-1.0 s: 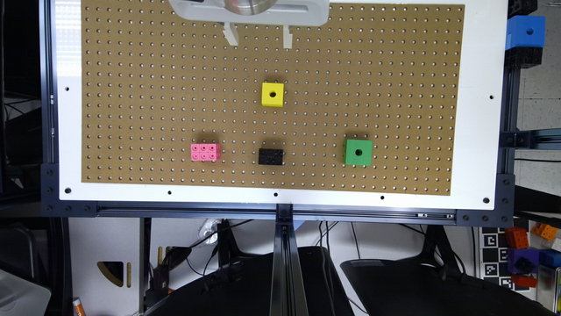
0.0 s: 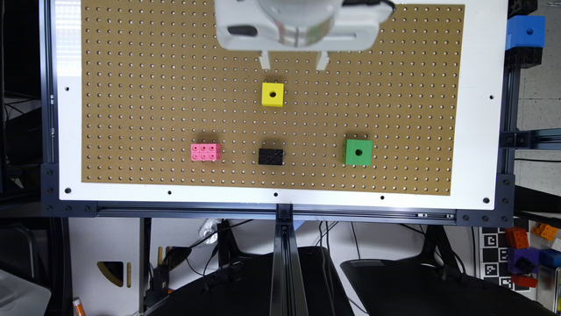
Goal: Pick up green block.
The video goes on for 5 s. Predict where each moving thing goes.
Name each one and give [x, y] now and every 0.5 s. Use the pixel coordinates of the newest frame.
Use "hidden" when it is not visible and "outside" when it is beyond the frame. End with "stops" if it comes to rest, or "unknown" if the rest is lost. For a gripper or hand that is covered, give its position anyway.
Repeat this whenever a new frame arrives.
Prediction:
gripper: [293, 63] [336, 98] [363, 113] [378, 127] [370, 130] [365, 135] [363, 138] [360, 144] [362, 145] [365, 152] [361, 151]

